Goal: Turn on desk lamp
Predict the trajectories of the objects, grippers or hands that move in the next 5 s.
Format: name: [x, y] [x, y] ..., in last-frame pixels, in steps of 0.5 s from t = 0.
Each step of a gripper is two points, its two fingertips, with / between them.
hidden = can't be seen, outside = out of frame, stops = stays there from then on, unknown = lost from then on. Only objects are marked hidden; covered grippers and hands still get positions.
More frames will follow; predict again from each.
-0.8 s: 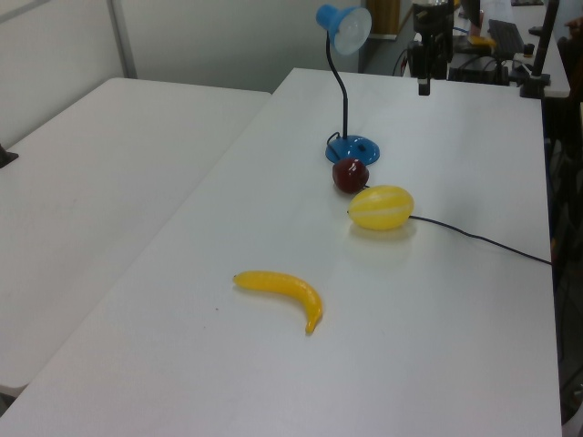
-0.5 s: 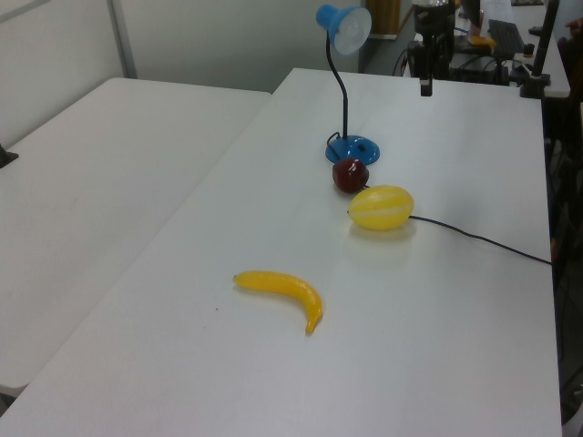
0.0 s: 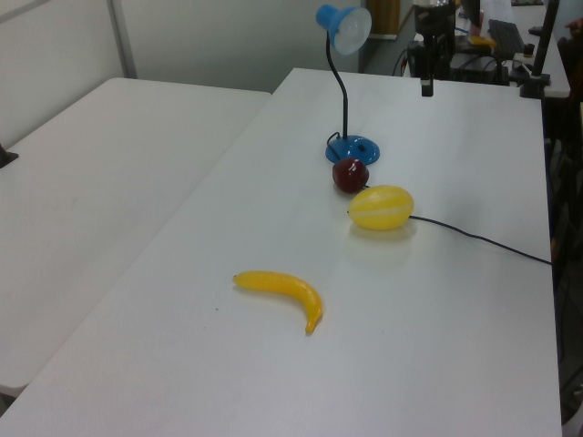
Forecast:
gripper: [445, 80]/[429, 95] [444, 85]/[432, 96] [426, 88]/[426, 88] [401, 99]/[401, 99] [379, 122]/[379, 122] [376, 132]/[376, 132] [368, 136]/[367, 136] [357, 141]/[357, 141] [359, 142]/[359, 142] [364, 146]/[364, 146] [364, 146]/[364, 146]

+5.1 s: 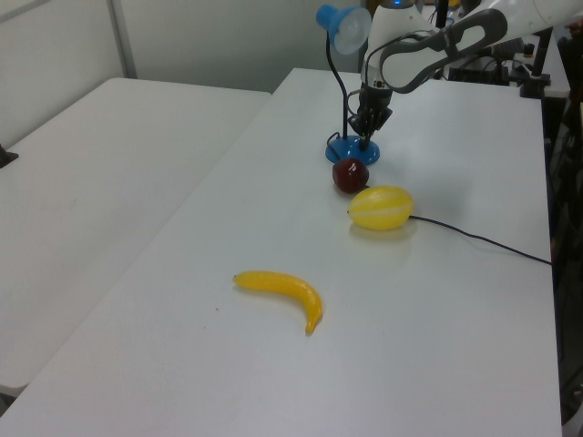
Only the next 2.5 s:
gripper: [364, 146]/[364, 146] [363, 146]/[362, 146] [362, 145]/[362, 145] [371, 138]/[371, 138] [399, 126]/[399, 126] [438, 115]/[436, 117]

